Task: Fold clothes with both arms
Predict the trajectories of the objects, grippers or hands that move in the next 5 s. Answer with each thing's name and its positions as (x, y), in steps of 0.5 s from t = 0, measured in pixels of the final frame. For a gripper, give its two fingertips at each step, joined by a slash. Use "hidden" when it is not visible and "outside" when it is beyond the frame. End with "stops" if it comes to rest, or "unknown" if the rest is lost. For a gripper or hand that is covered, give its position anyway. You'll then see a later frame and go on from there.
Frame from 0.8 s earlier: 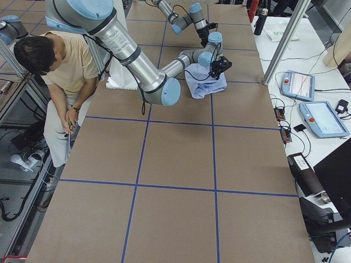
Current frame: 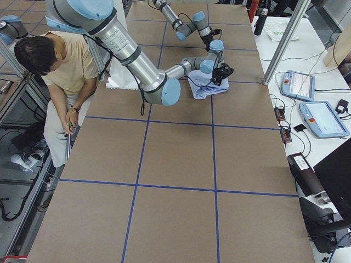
robot's left gripper: (215, 59)/(216, 59) (217, 58)/(221, 57) (222, 51)/(226, 50) (221, 38)/(223, 38) (216, 20)/(215, 21) (214, 7)/(211, 10) outside outside outside outside outside
robot's right gripper: (220, 85)/(219, 85) (225, 83)/(220, 86) (232, 77)/(223, 84) (236, 87)/(229, 96) (237, 113)/(234, 125) (227, 142)/(228, 158) (218, 149)/(220, 166) (214, 148)/(216, 165) (211, 153)/(212, 170) (204, 153)/(205, 170) (203, 150)/(204, 167)

